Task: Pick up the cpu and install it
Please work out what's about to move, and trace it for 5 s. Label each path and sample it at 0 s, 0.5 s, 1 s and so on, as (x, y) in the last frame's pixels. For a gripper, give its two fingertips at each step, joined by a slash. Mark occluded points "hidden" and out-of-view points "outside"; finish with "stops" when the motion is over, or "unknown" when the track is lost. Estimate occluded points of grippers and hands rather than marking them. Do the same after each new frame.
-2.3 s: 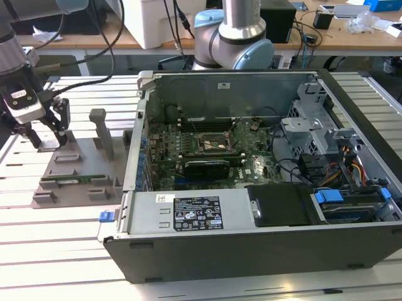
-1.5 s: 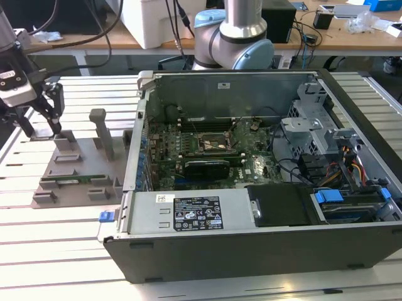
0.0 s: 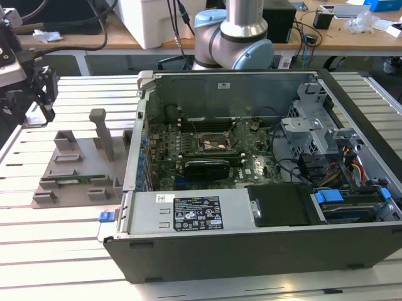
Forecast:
silver square CPU: (35, 120) (33, 116) (31, 112) (28, 108) (26, 104) (23, 99) (20, 94) (16, 89) (13, 83) (10, 78) (8, 72)
black two-finger gripper: (21, 123)/(50, 120) (19, 119)/(48, 116) (16, 115)/(46, 112) (13, 111)/(44, 108) (10, 107)/(42, 104) (7, 102)/(40, 99) (3, 97)/(37, 93) (0, 92)/(35, 88) (0, 87)/(32, 82) (0, 81)/(30, 77) (0, 76)/(27, 72)

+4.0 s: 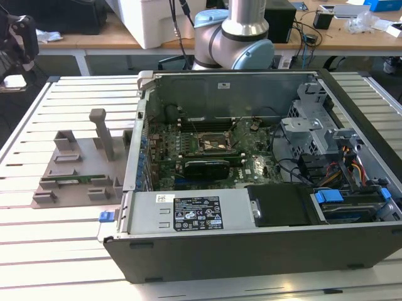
silver square CPU: (13, 83) (10, 78) (8, 72) (5, 67) (3, 62) (1, 58) hidden hidden hidden hidden hidden
black two-finger gripper: (0, 87)/(32, 82) (0, 81)/(30, 77) (0, 76)/(27, 72) (0, 70)/(25, 66) (0, 65)/(22, 61) (0, 58)/(19, 54) (0, 50)/(15, 46) (0, 42)/(12, 38) outside outside outside

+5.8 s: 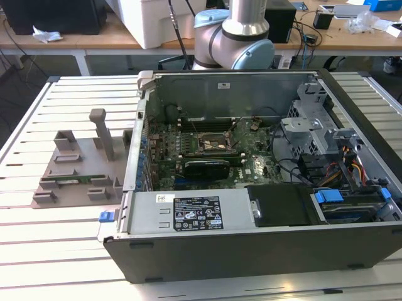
silver square CPU: hidden hidden hidden (0, 4) (1, 8) (12, 14) (25, 23) (44, 31) (67, 37) (92, 42) (114, 47)
black two-finger gripper: outside outside (0, 6)/(10, 3) (0, 8)/(15, 4) (0, 11)/(22, 8) (3, 17)/(33, 15) (7, 26)/(45, 23) (26, 34)/(63, 31) (49, 41)/(85, 38) (75, 46)/(110, 43) (97, 52)/(132, 49)

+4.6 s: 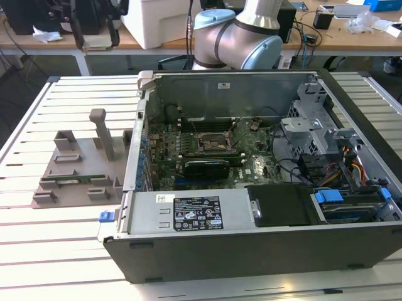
silver square CPU: (97, 43) (118, 48) (139, 54) (158, 58) (170, 59) (179, 68) (191, 77) (204, 84) (213, 90) (216, 95) (217, 99)
black two-finger gripper: (80, 47)/(116, 45) (102, 53)/(136, 51) (123, 59)/(156, 57) (143, 62)/(175, 61) (155, 64)/(185, 62) (164, 72)/(194, 71) (176, 81)/(205, 80) (190, 88)/(218, 87) (200, 95)/(227, 93) (203, 99)/(230, 98) (204, 103)/(231, 102)

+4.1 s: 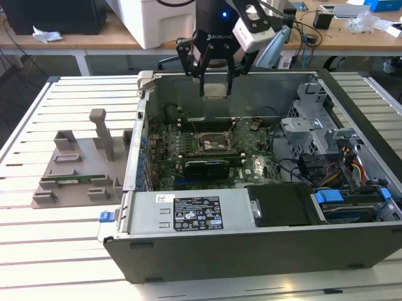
silver square CPU: (215, 92) (216, 96) (218, 100) (219, 104) (220, 107) (220, 109) (220, 111) (220, 113) stops
black two-finger gripper: (202, 96)/(229, 95) (203, 100)/(230, 99) (205, 104)/(231, 103) (206, 108)/(232, 107) (207, 111)/(233, 110) (207, 113)/(233, 112) (207, 115)/(233, 114) (207, 117)/(232, 116) stops

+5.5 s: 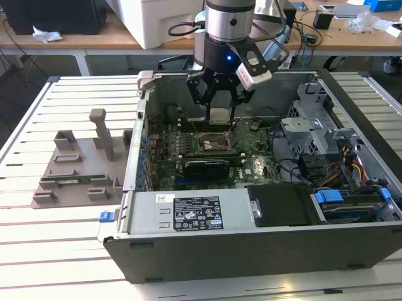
black two-finger gripper: (207, 120)/(232, 120) (207, 120)/(232, 121) (207, 120)/(231, 122) (207, 120)/(231, 122) (207, 120)/(231, 123) (207, 120)/(231, 124) (207, 120)/(231, 124) (207, 120)/(230, 125) (207, 120)/(230, 125) stops

